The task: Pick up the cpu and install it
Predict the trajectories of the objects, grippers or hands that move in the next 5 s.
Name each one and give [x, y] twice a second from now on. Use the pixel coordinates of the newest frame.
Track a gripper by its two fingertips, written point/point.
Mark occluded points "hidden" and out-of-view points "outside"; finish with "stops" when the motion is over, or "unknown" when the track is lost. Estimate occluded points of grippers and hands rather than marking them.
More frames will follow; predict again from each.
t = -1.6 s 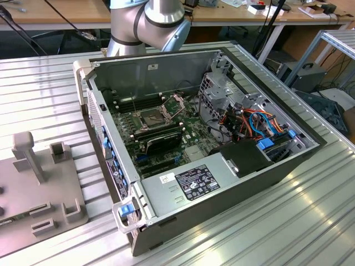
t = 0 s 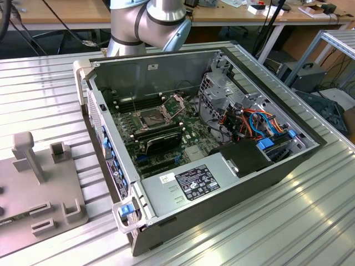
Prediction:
square silver CPU chip: hidden hidden [11, 121] [29, 117] [45, 114] [61, 111] [78, 108] [95, 105] [107, 103] [120, 101] [132, 98]
gripper: outside [10, 123]/outside [34, 118]/outside [49, 115]/[15, 121] [63, 113]/[30, 118] [77, 110]/[45, 115] [92, 107]/[62, 112] [109, 103]/[81, 108] [122, 101]/[95, 105] [134, 98]/[109, 103] [143, 97]/[119, 101]

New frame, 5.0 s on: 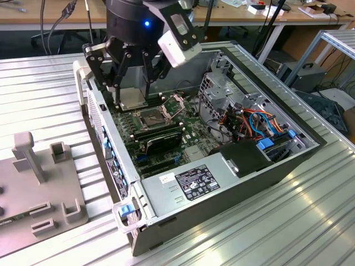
square silver CPU chip: [132, 98] [137, 97] [142, 97] [147, 96] [152, 95] [154, 95] [154, 95] [155, 95] [158, 94] [165, 93] [168, 92]
gripper: [143, 97]/[119, 101] [153, 95]/[130, 98] [160, 93]/[137, 97] [162, 93]/[140, 97] [163, 93]/[141, 96] [164, 93]/[142, 96] [164, 93]/[142, 96] [164, 92]/[142, 96] [167, 92]/[146, 96] [174, 91]/[153, 95] [176, 90]/[155, 93]

